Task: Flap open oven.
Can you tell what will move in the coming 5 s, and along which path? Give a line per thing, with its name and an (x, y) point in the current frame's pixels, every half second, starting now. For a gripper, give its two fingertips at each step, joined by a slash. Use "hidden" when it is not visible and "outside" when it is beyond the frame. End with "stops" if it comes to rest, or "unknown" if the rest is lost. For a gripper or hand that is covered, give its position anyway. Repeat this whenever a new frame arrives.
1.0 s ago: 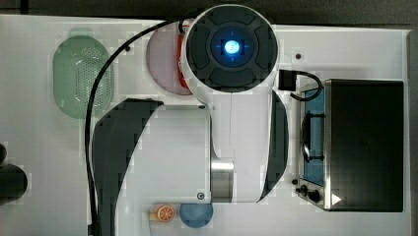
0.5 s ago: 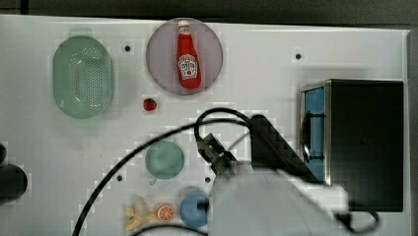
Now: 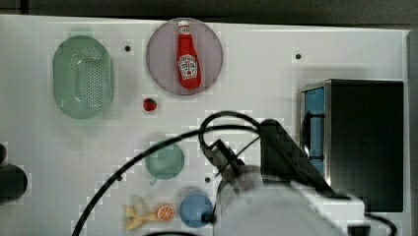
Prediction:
blue oven door with black handle: (314, 136) (314, 136) (314, 136) (314, 136) (314, 136) (314, 136) (314, 136) (314, 136) (309, 136) (298, 136) (287, 135)
gripper: (247, 182)/(228, 158) (239, 171)/(228, 160) (271, 166)/(258, 160) (313, 158)/(301, 152) (325, 148)/(313, 145) (324, 147)/(314, 144) (325, 144)/(314, 142) (326, 142)/(316, 142) (314, 140)/(303, 140) (293, 135)/(283, 135) (267, 133)/(259, 134)

